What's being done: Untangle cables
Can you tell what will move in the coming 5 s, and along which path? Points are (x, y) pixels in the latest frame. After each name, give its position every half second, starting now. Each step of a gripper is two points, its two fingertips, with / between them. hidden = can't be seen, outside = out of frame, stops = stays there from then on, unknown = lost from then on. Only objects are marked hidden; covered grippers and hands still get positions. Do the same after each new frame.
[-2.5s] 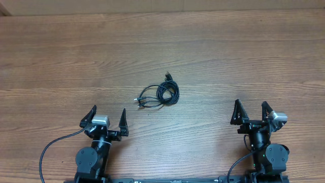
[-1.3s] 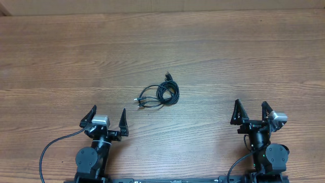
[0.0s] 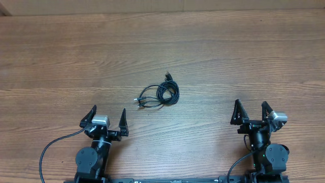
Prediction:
robot's left gripper: (97, 106)/(123, 109) (97, 106)/(123, 109) (97, 105)/(124, 108) (89, 101)/(122, 111) (73, 109)/(112, 123) (108, 86)/(137, 96) (133, 93)/(150, 92) (160, 88)/(167, 89) (168, 92)/(180, 95) (168, 92)/(176, 94) (168, 90)/(179, 93)
robot's right gripper: (238, 101)/(263, 102) (237, 102)/(261, 102) (228, 105)/(252, 102) (235, 110)/(262, 100) (249, 126)/(282, 110) (224, 91)/(246, 84) (207, 79)/(221, 84) (210, 86)/(214, 89) (208, 93)/(215, 100) (203, 94)/(208, 101) (202, 94)/(208, 101)

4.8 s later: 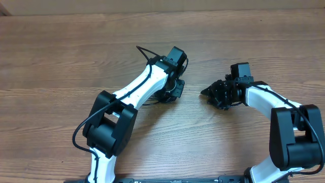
tangled black cable bundle: (162, 94) (161, 94) (161, 95) (160, 96) (161, 88) (166, 84) (167, 83) (169, 82) (170, 82) (171, 82) (169, 84)
robot's left gripper: (171, 93)/(174, 94) (166, 93)/(177, 95) (167, 96)/(178, 99) (169, 99)/(169, 99) (172, 91)/(173, 91) (169, 87)/(169, 87) (171, 87)/(171, 87) (173, 84)/(173, 85) (174, 84)/(174, 85) (174, 86)/(174, 87) (173, 88)/(173, 88)
robot's right gripper: (202, 94)/(208, 101) (202, 94)/(208, 101) (202, 94)/(208, 101) (201, 93)/(208, 101) (194, 94)/(198, 99) (188, 86)/(189, 91) (180, 87)/(180, 89) (179, 84)/(179, 85) (177, 83)/(177, 84) (176, 81)/(176, 81) (176, 84)/(176, 84)

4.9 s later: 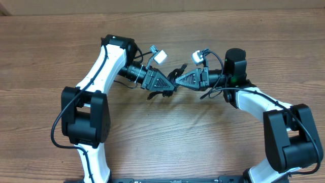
tangled black cable bundle: (169, 82) (168, 86) (169, 85) (168, 84) (160, 84) (155, 84) (154, 84) (154, 84) (158, 84) (160, 84) (161, 85)
robot's left gripper: (174, 87)/(174, 87) (171, 92)/(171, 92) (171, 88)/(171, 88) (168, 86)/(168, 86) (151, 82)/(151, 83) (140, 81)/(140, 81) (139, 81)/(139, 81) (140, 82)/(140, 82) (146, 82)/(146, 82) (153, 84)/(153, 84) (162, 87)/(162, 87)
robot's right gripper: (176, 82)/(176, 82) (177, 89)/(177, 89) (183, 91)/(183, 91) (185, 90)/(185, 90) (186, 90)/(186, 90) (188, 91)/(188, 91) (184, 88)/(192, 94) (179, 86)/(193, 97) (174, 85)/(185, 97) (167, 85)/(175, 96) (171, 77)/(177, 90)

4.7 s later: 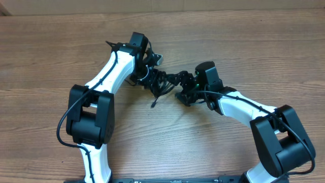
tangled black cable bundle: (160, 84) (161, 85) (162, 86) (163, 86) (164, 86) (163, 87) (164, 87) (166, 87) (167, 87) (166, 85) (165, 82)
robot's left gripper: (156, 85)/(156, 85) (162, 87)/(163, 87) (163, 87)/(163, 87) (163, 87)/(163, 87) (163, 87)/(163, 87) (158, 86)/(158, 86) (151, 85)/(151, 85) (151, 85)/(151, 85) (150, 85)/(150, 85) stops
robot's right gripper: (168, 80)/(176, 94) (174, 76)/(179, 88) (176, 77)/(179, 85) (173, 81)/(175, 85) (177, 84)/(177, 84) (179, 89)/(179, 89) (181, 85)/(181, 85) (191, 83)/(191, 83) (209, 89)/(209, 89) (219, 87)/(223, 103) (205, 85)/(208, 93)

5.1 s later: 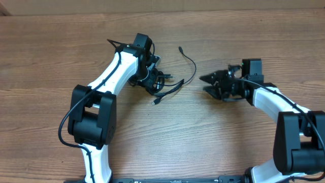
robot's right gripper: (200, 79)/(203, 87) (175, 73)/(179, 82) (168, 77)/(173, 86) (174, 78)/(179, 87) (173, 79)/(179, 89) (172, 79)/(179, 89) (172, 78)/(179, 88) (175, 86)/(175, 86) (182, 83)/(182, 83) (196, 89)/(196, 89) (222, 96)/(222, 96)

